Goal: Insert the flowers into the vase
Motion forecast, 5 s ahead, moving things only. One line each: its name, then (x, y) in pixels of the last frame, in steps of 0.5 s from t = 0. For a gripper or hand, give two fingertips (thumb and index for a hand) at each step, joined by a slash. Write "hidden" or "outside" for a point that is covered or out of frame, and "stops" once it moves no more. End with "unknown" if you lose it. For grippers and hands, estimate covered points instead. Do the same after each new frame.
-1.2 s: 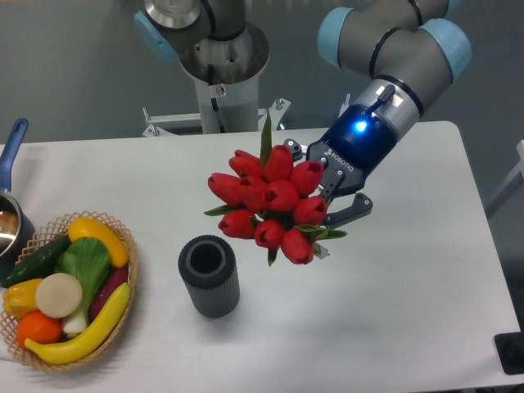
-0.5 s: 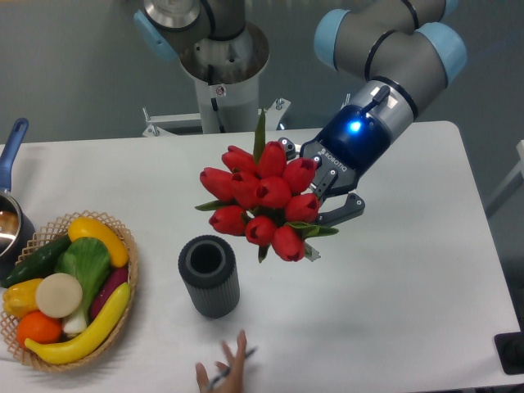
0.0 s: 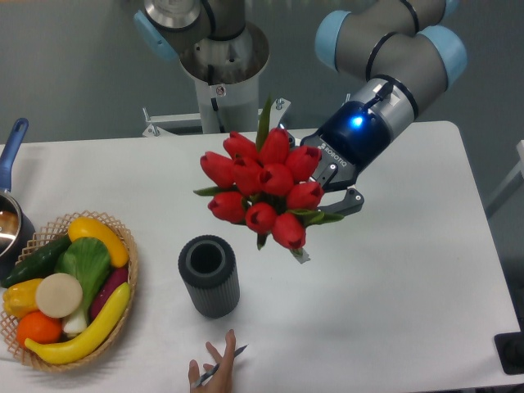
red tulip bouquet: (264, 185) (245, 180) (227, 176) (208, 173) (199, 188) (188, 220) (190, 237) (196, 249) (202, 254) (205, 254) (193, 248)
dark pen: (219, 367) (225, 364) (231, 360) (235, 358) (232, 354) (231, 351) (235, 337) (239, 320) (239, 310) (233, 307) (223, 306)
human hand: (193, 361)/(231, 331) (202, 360)/(230, 330) (211, 359)/(230, 330) (218, 358)/(229, 329) (214, 355)/(231, 324) (211, 352)/(232, 321) (208, 339)/(239, 308) (205, 324)/(248, 291) (202, 314)/(248, 283) (197, 310)/(241, 280) (189, 309)/(233, 279)
gripper: (278, 229)/(257, 209) (257, 219)/(238, 197) (236, 211)/(218, 188) (199, 219)/(184, 195) (194, 225)/(180, 202) (188, 254)/(175, 233) (190, 264)/(177, 244) (198, 274)/(182, 249) (232, 279)/(199, 236) (262, 264)/(226, 227) (317, 237)/(278, 208)

